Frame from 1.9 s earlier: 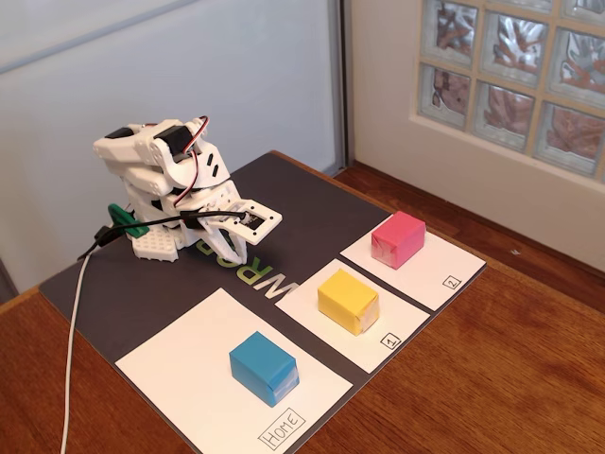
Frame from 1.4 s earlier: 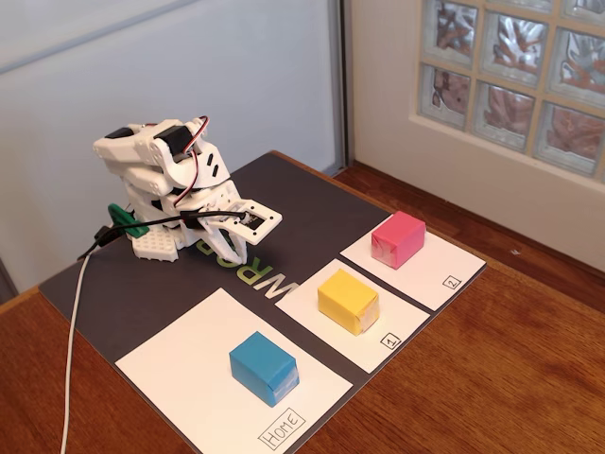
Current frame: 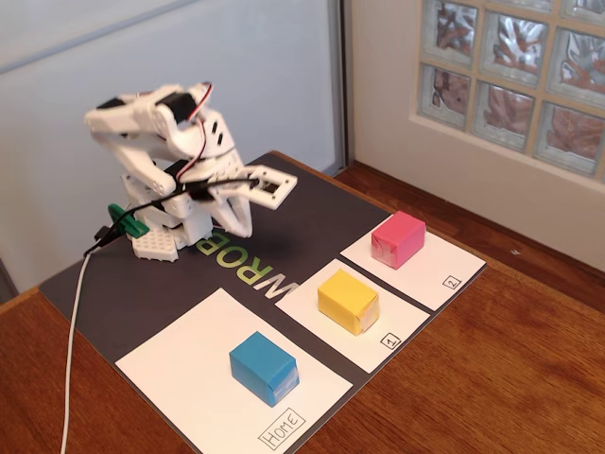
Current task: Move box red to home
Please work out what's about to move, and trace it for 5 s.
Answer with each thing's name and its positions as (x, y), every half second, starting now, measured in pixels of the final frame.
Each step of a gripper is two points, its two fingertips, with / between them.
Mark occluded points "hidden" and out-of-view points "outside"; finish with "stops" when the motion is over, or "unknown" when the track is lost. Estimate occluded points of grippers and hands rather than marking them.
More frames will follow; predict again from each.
gripper: (248, 237)/(248, 237) (313, 207)/(313, 207) (335, 211)/(335, 212) (362, 205)/(364, 206) (370, 208)/(375, 211) (377, 214)/(377, 214) (387, 212)/(387, 212) (391, 205)/(435, 224) (388, 197)/(430, 215) (375, 207)/(410, 227) (368, 210)/(408, 235)

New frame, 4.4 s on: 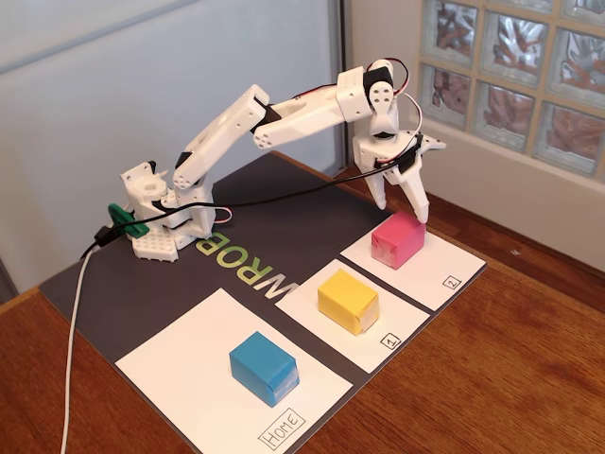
red box: (398, 239) (398, 239) (398, 239) (398, 239) (398, 239) (397, 239) (396, 238) (400, 235) (403, 186) (338, 192) (274, 197)
gripper: (376, 207)/(412, 226) (371, 208)/(412, 232) (367, 215)/(407, 240) (370, 228)/(409, 256) (368, 240)/(406, 269) (370, 244)/(407, 272) (373, 246)/(393, 261) (377, 240)/(398, 254) (383, 198)/(406, 207) (364, 153)/(384, 159) (294, 166)/(291, 179)

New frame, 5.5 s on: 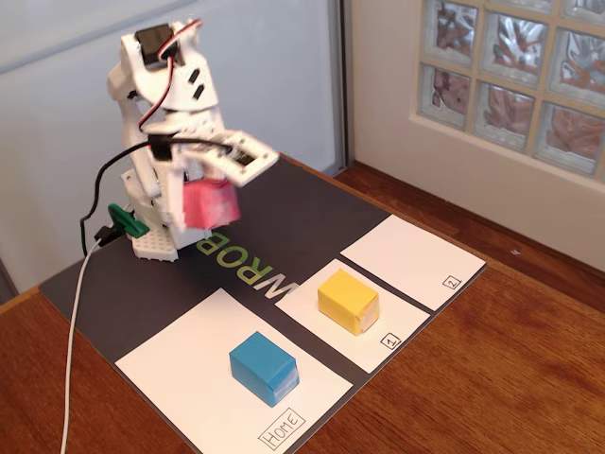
red box: (209, 202) (202, 240) (195, 278) (202, 301) (198, 308) (192, 322) (186, 342) (181, 352) stops
gripper: (215, 213)/(187, 229) (199, 234)/(168, 246) (201, 279)/(173, 296) (213, 308)/(190, 330) (212, 305)/(182, 320) (208, 332)/(176, 342) (205, 345)/(173, 356) (201, 354)/(169, 362) (203, 353)/(164, 364) (206, 338)/(125, 361) (203, 296)/(130, 318)

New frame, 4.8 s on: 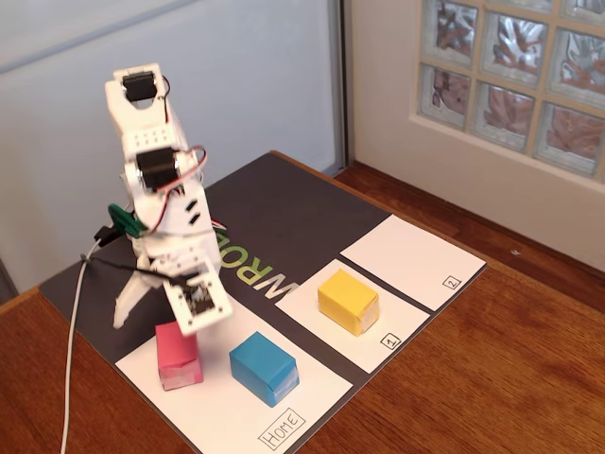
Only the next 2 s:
gripper: (205, 313)/(127, 336) (204, 276)/(173, 287) (229, 239)/(229, 239) (243, 203)/(243, 203) (229, 219)/(229, 219)

